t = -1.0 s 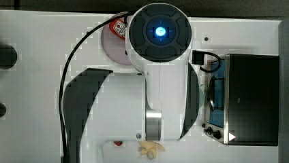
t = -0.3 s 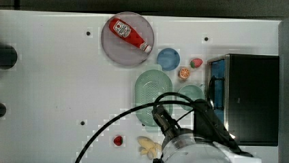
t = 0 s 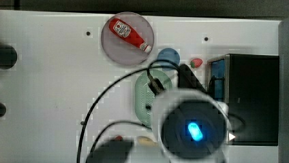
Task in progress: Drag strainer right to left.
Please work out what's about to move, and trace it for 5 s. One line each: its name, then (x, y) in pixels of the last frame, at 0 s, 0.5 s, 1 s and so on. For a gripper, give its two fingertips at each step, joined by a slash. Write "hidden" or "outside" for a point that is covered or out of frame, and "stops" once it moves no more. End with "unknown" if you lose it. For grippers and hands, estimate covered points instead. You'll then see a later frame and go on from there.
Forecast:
green oval strainer: (154, 98) (154, 98) (154, 98) (151, 98) (142, 98) (138, 97) (122, 97) (109, 97) (93, 93) (77, 95) (59, 95)
gripper: (176, 118)/(158, 91) (156, 113)/(150, 92) (150, 107)/(148, 87) (142, 113)/(140, 96) (134, 110)/(133, 92) (126, 110)/(125, 92) (109, 110)/(108, 92) (96, 110)/(97, 92) (81, 104)/(82, 86) (65, 107)/(66, 89) (46, 108)/(46, 89)

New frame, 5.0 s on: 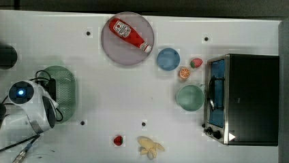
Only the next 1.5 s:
gripper: (45, 108)/(45, 89) (45, 109)/(44, 90) (63, 105)/(57, 85) (154, 78)/(136, 51)

